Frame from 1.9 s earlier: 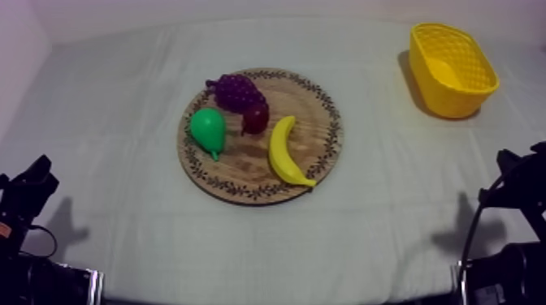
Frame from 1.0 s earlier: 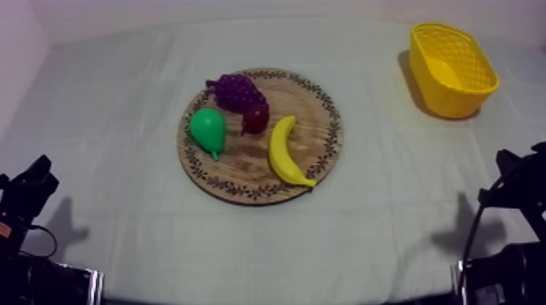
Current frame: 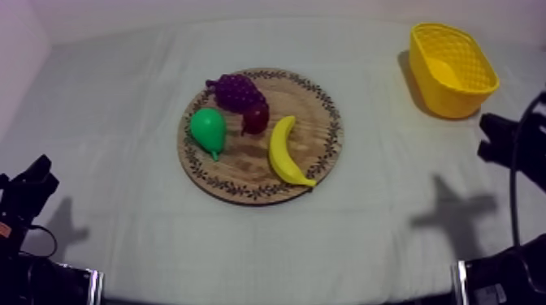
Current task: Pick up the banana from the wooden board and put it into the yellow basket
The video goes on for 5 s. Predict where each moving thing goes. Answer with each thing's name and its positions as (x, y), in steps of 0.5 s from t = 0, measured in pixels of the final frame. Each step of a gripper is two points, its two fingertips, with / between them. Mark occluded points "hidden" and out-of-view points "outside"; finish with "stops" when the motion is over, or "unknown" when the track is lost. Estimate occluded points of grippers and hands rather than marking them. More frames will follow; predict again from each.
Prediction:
yellow banana: (285, 154) (285, 154) (285, 154) (285, 154) (285, 154) (285, 154) (285, 154) (286, 151) (291, 137) (314, 103) (378, 53)
robot's right gripper: (483, 122)/(484, 122) (431, 74)/(432, 74) (355, 120)/(356, 120) (325, 148)/(335, 144) (319, 147)/(332, 142) (303, 155)/(337, 138) (279, 145)/(313, 132) (260, 153)/(291, 142) (266, 149)/(284, 143) (283, 106)/(302, 102) (356, 42)/(373, 45)

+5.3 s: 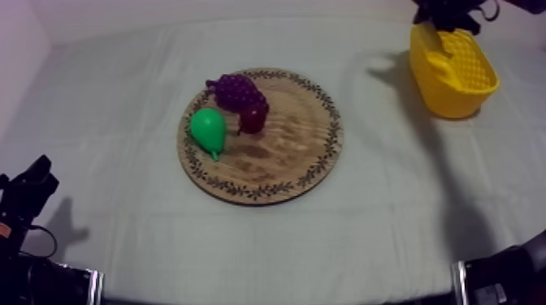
yellow banana: (431, 32) (461, 55) (457, 60) (454, 66) (450, 72) (446, 78) stops
robot's right gripper: (411, 23)/(427, 29) (449, 46)/(463, 53) (444, 51)/(459, 58) (440, 47)/(459, 56) (475, 55)/(476, 56) (501, 100)/(502, 100) (490, 167)/(490, 167) (504, 158)/(505, 158) stops

